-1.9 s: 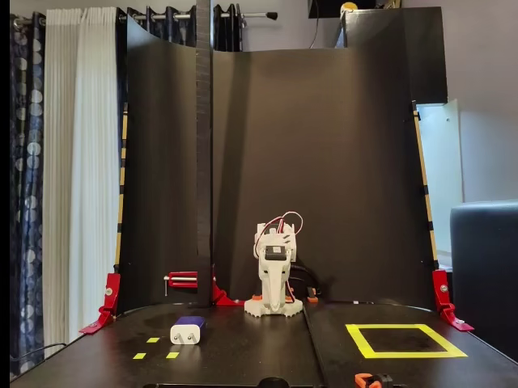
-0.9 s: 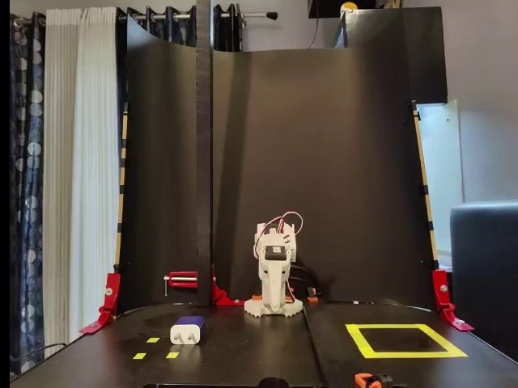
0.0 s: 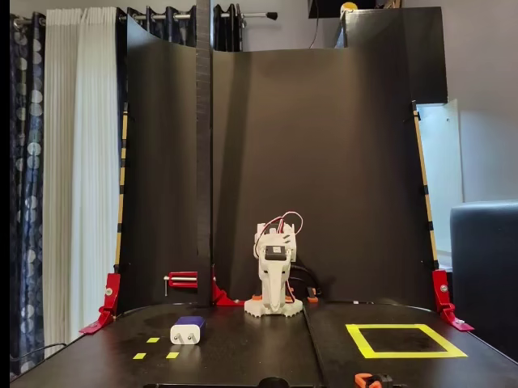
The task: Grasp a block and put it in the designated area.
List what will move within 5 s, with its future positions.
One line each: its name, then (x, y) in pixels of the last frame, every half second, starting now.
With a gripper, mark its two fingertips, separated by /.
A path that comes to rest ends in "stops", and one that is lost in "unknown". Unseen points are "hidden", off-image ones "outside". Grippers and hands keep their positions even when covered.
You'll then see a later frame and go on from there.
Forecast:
gripper: (276, 313)/(276, 313) (276, 313)/(276, 313) (276, 313)/(276, 313) (276, 313)/(276, 313) (276, 313)/(276, 313) (268, 306)/(268, 306) (259, 277)/(259, 277) (249, 272)/(249, 272) (235, 285)/(235, 285) (204, 289)/(204, 289) (174, 308)/(174, 308)

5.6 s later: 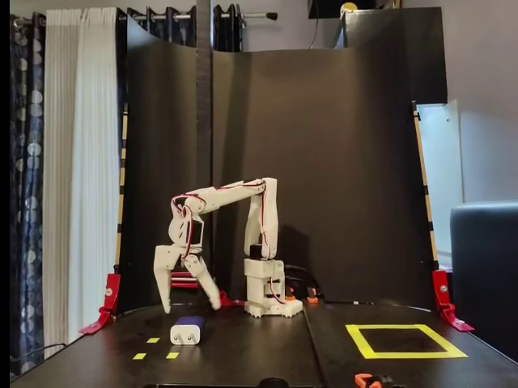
blue and white charger block: (188, 331) (188, 331) (188, 331) (188, 331) (189, 328) (200, 314) (213, 304) (239, 301) (285, 298) (336, 295) (372, 301)
gripper: (169, 310)/(211, 314) (169, 317)/(218, 322) (171, 331)/(220, 334) (173, 338)/(217, 341) (177, 342)/(203, 344) (184, 329)/(210, 331) (198, 314)/(225, 315) (220, 310)/(248, 312) (272, 310)/(301, 311) (326, 306)/(355, 306) (360, 310)/(388, 310)

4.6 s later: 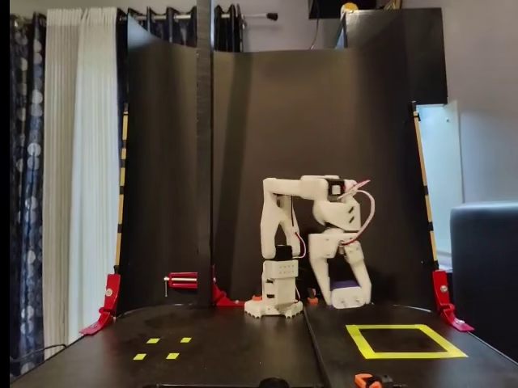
blue and white charger block: (346, 295) (376, 304) (389, 319) (395, 331) stops
gripper: (333, 306)/(363, 305) (363, 312)/(391, 313) (371, 328)/(399, 329) (379, 340)/(407, 340) (379, 341)/(407, 342) (378, 340)/(417, 341) (374, 330)/(420, 332) (373, 305)/(419, 305) (373, 306)/(374, 306) (366, 288)/(366, 288) (315, 257)/(315, 257)

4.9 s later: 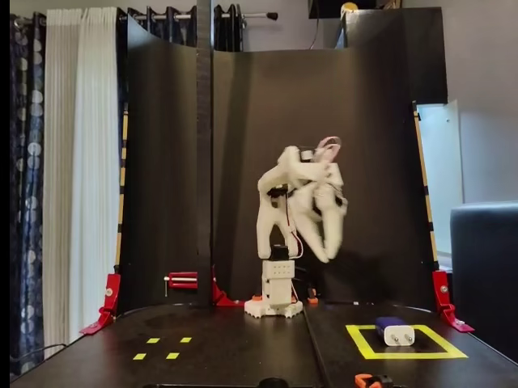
gripper: (327, 261)/(327, 261) (281, 241)/(281, 241) (274, 251)/(275, 250) (277, 270)/(277, 270) (279, 290)/(279, 290) (280, 312)/(280, 311) (283, 313)/(283, 313) (279, 314)/(279, 314) stops

